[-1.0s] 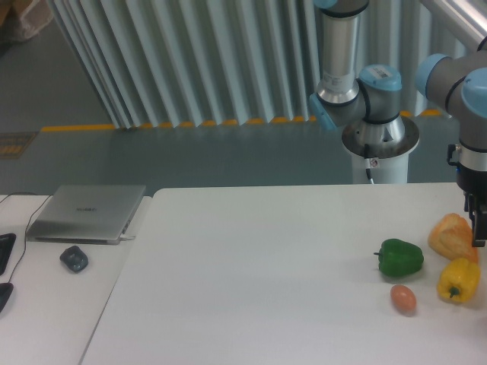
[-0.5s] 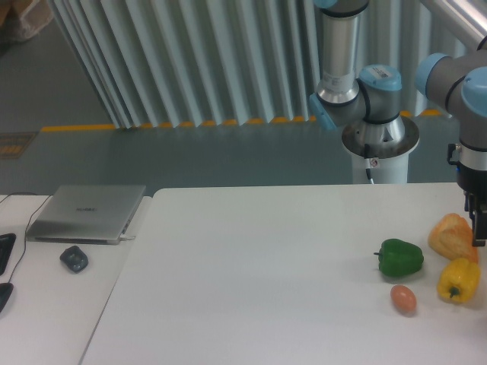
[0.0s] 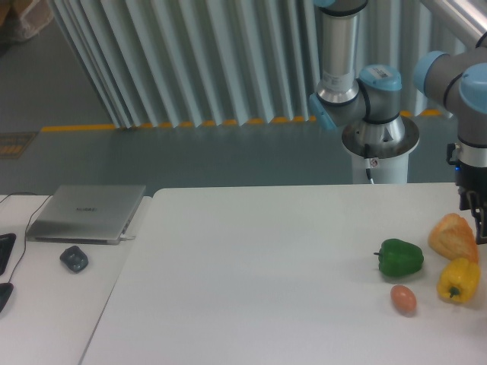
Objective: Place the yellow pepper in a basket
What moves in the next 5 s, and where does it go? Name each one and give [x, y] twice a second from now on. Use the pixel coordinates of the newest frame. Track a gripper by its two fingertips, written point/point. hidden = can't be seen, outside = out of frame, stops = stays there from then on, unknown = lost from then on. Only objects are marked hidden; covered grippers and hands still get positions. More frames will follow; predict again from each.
yellow bell pepper: [459, 280] [459, 280] [459, 280] [459, 280] [459, 280] [459, 280] [457, 280] [457, 277] [475, 266] hidden hidden
gripper: [482, 240]/[463, 209] [440, 251]/[411, 223] [460, 254]/[412, 240] [475, 269]/[426, 260] [480, 271]/[432, 264] [484, 279]/[436, 272] [482, 283]/[434, 276] [471, 285]/[448, 281] outside/[466, 262] outside outside

